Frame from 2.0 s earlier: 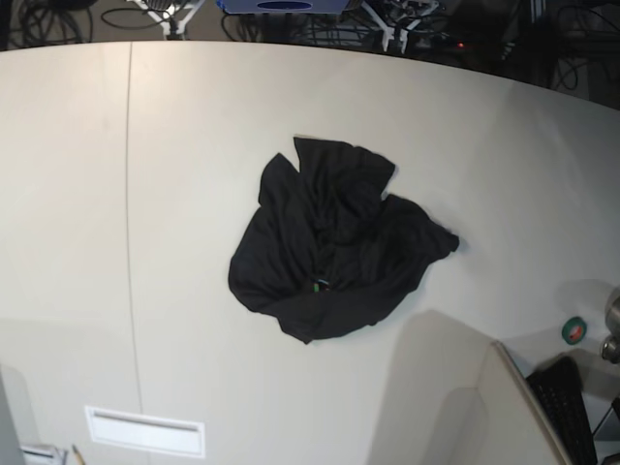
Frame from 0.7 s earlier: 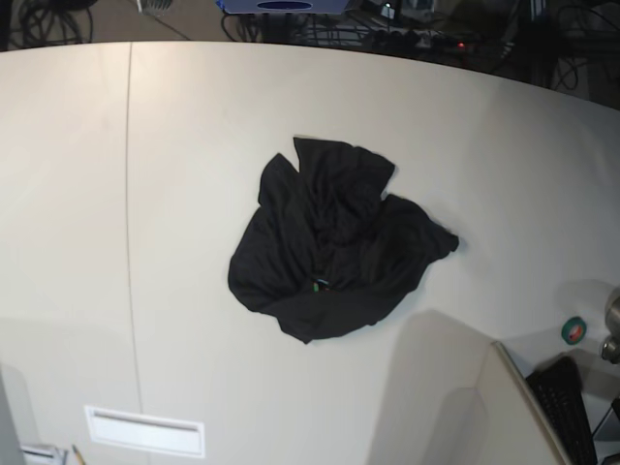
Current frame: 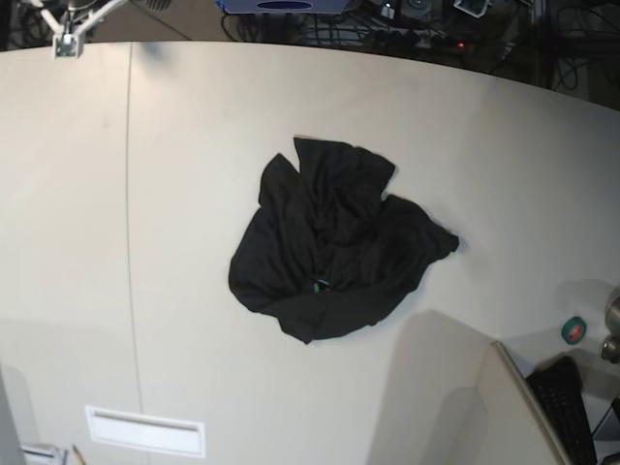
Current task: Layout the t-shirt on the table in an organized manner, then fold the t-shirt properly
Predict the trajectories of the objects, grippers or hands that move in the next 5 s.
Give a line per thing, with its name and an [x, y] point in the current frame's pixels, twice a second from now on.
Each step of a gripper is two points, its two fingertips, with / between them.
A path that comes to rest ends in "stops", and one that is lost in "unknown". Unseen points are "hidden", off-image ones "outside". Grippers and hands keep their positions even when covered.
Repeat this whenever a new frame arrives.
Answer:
black t-shirt: [332, 246] [332, 246] [332, 246] [332, 246] [331, 246] [330, 246] [345, 242] [320, 242] [303, 244] [297, 243] [294, 243]
robot's left gripper: [447, 25]/[447, 25] [478, 133]/[478, 133] [549, 147]/[529, 153] [548, 117]/[530, 124] [455, 189]/[435, 199] [401, 222]/[379, 234] [428, 249]/[424, 250] [261, 283]/[256, 282] [219, 262]/[175, 242] [501, 198]/[468, 210] [546, 139]/[531, 147]
robot's right gripper: [86, 39]/[85, 39] [242, 191]/[213, 196] [378, 181]/[355, 201] [404, 197]/[388, 219] [336, 208]/[313, 227] [279, 204]/[255, 221] [251, 212]/[226, 228] [200, 209]/[174, 220] [169, 195]/[139, 199] [248, 201]/[219, 206] [254, 208]/[227, 207]

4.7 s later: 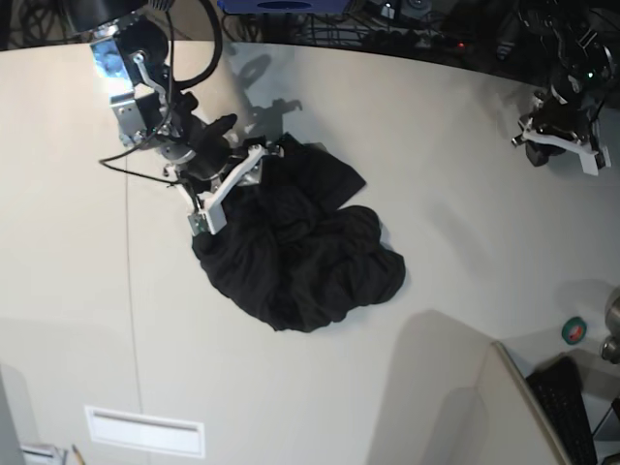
black t-shirt: [295, 243] [293, 243] [286, 241] [264, 234] [251, 230] [251, 230] [251, 230] [268, 234] [312, 244] [376, 244] [340, 249]
robot's left gripper: [547, 159]/[532, 167] [513, 151]/[497, 157] [465, 177]/[446, 179] [386, 197]/[367, 197] [332, 219]/[313, 219] [351, 220]/[351, 220] [352, 235]/[316, 241] [387, 257]/[382, 258] [471, 269]/[466, 270] [544, 269]/[540, 271] [457, 339]/[453, 341]
robot's right gripper: [265, 200]/[237, 201] [242, 222]/[240, 222] [168, 243]/[166, 243] [128, 233]/[126, 232] [127, 232]/[125, 232] [127, 232]/[125, 231] [127, 231]/[124, 231] [126, 248]/[124, 247] [151, 316]/[149, 315] [139, 286]/[137, 286] [130, 384]/[129, 384]

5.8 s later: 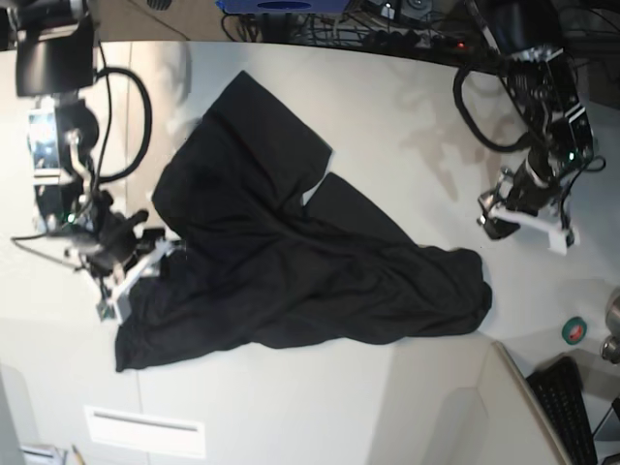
black t-shirt: [283, 257] [283, 257] [283, 257] [285, 257] [285, 257] [282, 250] [288, 288] [300, 358] [272, 328] [249, 300] [249, 282]
robot's left gripper: [517, 222]/[489, 238] [496, 175]/[470, 189] [507, 173]/[483, 188] [492, 228]/[473, 248] [475, 259]/[462, 284] [472, 257]/[472, 257] [523, 313]/[522, 313] outside outside [415, 236]/[414, 236] [417, 197]/[416, 197]
robot's right gripper: [159, 287]/[138, 286] [167, 201]/[132, 200] [187, 201]/[156, 200] [196, 178]/[194, 179] [196, 175]/[194, 175] [194, 174]/[192, 175] [127, 257]/[124, 257] [67, 463]/[64, 462] outside [73, 234]/[71, 234] [81, 204]/[79, 204]

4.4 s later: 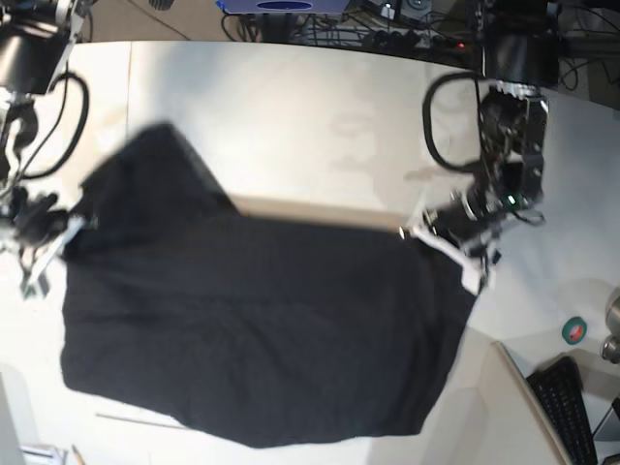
black t-shirt: [249, 304] [249, 283] [250, 281] [250, 281] [248, 278] [246, 274] [246, 274] [252, 274] [242, 273] stops
robot's left gripper: [422, 259]/[421, 260] [416, 202]/[415, 203] [475, 199]/[441, 207] [494, 170]/[468, 186] [481, 193]/[459, 213] [489, 195]/[474, 219] [478, 219]/[468, 235] [500, 236]/[498, 236] [442, 195]/[440, 195] [535, 190]/[497, 182] [431, 226]/[396, 213]
robot's right gripper: [66, 265]/[64, 265] [84, 201]/[82, 201] [62, 205]/[32, 202] [122, 157]/[122, 157] [95, 144]/[95, 144] [95, 144]/[95, 144] [95, 144]/[95, 144] [95, 145]/[95, 145] [95, 145]/[95, 145] [91, 145]/[91, 145] [86, 147]/[86, 147]

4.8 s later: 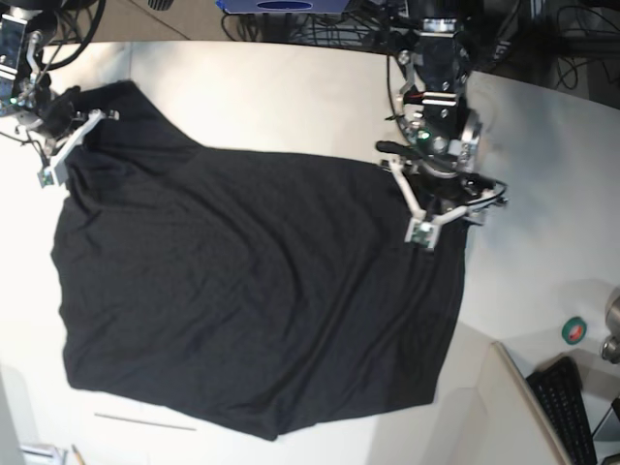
black t-shirt: [244, 273] [240, 271] [236, 271] [231, 271] [232, 268] [232, 268] [241, 255] [244, 251] [246, 249] [249, 246] [252, 243]
robot's left gripper: [457, 224]/[418, 211] [358, 214]/[357, 214] [296, 208]/[296, 208] [384, 219]/[382, 219] [435, 172]/[402, 185] [385, 177]/[378, 180] [450, 168]/[449, 168] [454, 167]/[453, 167] [454, 166]/[453, 166] [454, 166]/[453, 167] [484, 159]/[484, 160]
robot's right gripper: [90, 148]/[90, 148] [81, 146]/[81, 146] [82, 146]/[82, 146] [82, 146]/[82, 146] [82, 146]/[81, 146] [82, 146]/[82, 146] [98, 117]/[98, 117] [52, 147]/[52, 147] [75, 128]/[75, 128] [128, 103]/[127, 103] [62, 142]/[46, 141]

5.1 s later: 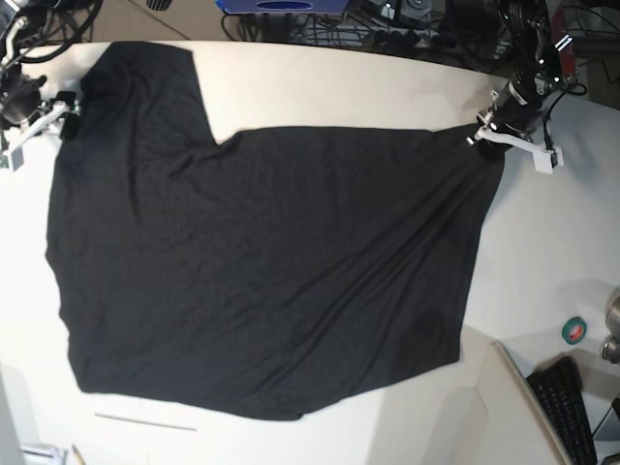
black t-shirt: [252, 243] [252, 243] [252, 243] [259, 225] [265, 214] [262, 242] [262, 252] [263, 263] stops
robot's left gripper: [484, 159]/[483, 159] [485, 159]/[485, 159] [485, 159]/[484, 159] [498, 146]/[497, 146] [514, 154]/[513, 154] [495, 199]/[495, 199] [495, 233]/[494, 233] [491, 241]/[490, 242] [491, 240]/[490, 241] [555, 211]/[524, 240] [573, 140]/[552, 155]
robot's right gripper: [67, 142]/[40, 137] [84, 139]/[66, 136] [78, 133]/[78, 133] [58, 114]/[57, 114] [48, 137]/[48, 137] [47, 203]/[47, 203] [53, 241]/[52, 241] [70, 263]/[70, 263] [65, 259]/[63, 258] [43, 189]/[18, 182] [50, 173]/[43, 171]

